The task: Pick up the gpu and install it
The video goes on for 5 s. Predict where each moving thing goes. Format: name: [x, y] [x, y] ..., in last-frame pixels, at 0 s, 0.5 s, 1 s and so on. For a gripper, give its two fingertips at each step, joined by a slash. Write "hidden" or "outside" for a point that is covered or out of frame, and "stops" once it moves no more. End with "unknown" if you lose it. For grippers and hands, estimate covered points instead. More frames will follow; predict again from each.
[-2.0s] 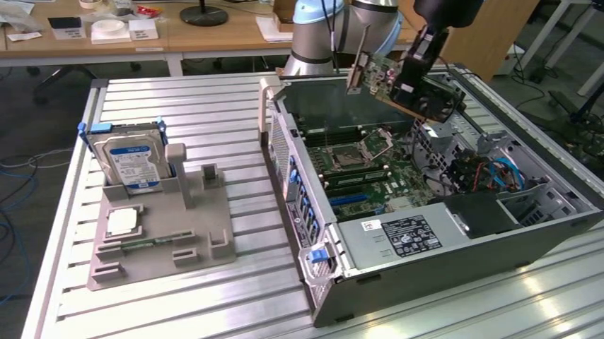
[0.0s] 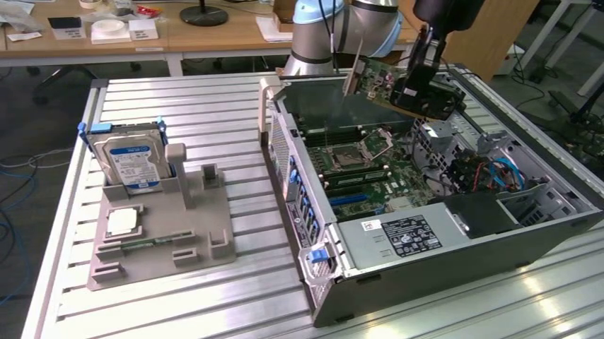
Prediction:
graphics card: [405, 88] [405, 89] [404, 90] [404, 91] [404, 92] [404, 94] [405, 95] [405, 97] [402, 102] [394, 106] [388, 111]
robot gripper: [403, 100]/[407, 94] [404, 101]/[407, 95] [406, 101]/[407, 96] [407, 103]/[408, 97] [409, 105]/[408, 98] [409, 106]/[407, 99] [409, 107]/[407, 101] [410, 109]/[407, 103] [408, 114]/[404, 107] [399, 118]/[396, 111] [394, 122]/[390, 115]

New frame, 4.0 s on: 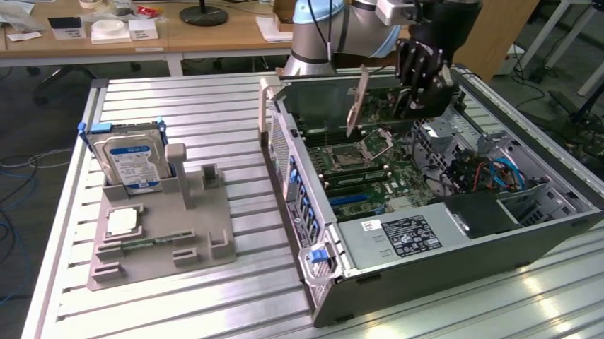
graphics card: [402, 102] [394, 106] [388, 111] [386, 114] [384, 119] [379, 123] [377, 128] [375, 133] [374, 137] [372, 142] [369, 146]
robot gripper: [408, 114]/[404, 107] [399, 118]/[396, 111] [394, 122]/[390, 115] [392, 125]/[388, 118] [390, 129]/[386, 122] [385, 134]/[381, 127] [383, 138]/[379, 131] [381, 142]/[377, 136] [380, 147]/[376, 140] [377, 151]/[373, 144] [374, 155]/[371, 148]

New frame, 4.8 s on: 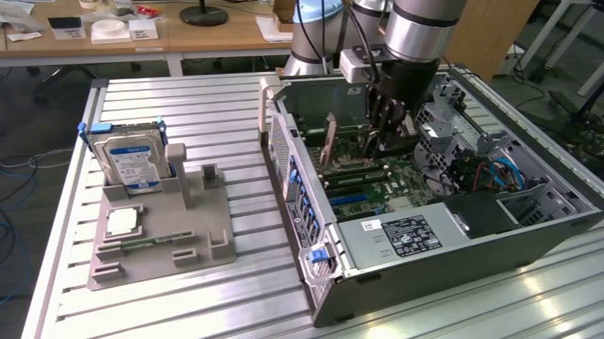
graphics card: [370, 144] [367, 148] [365, 152] [363, 156] [361, 160] [359, 163] [358, 167] [355, 170] [353, 173] [351, 175] [349, 177]
robot gripper: [376, 153]/[372, 147] [373, 157]/[369, 150] [370, 161]/[367, 154] [369, 166]/[365, 159] [367, 169]/[363, 162] [365, 173]/[361, 166] [363, 176]/[360, 169] [362, 180]/[358, 173] [360, 183]/[356, 177] [359, 186]/[355, 179] [357, 187]/[353, 181]

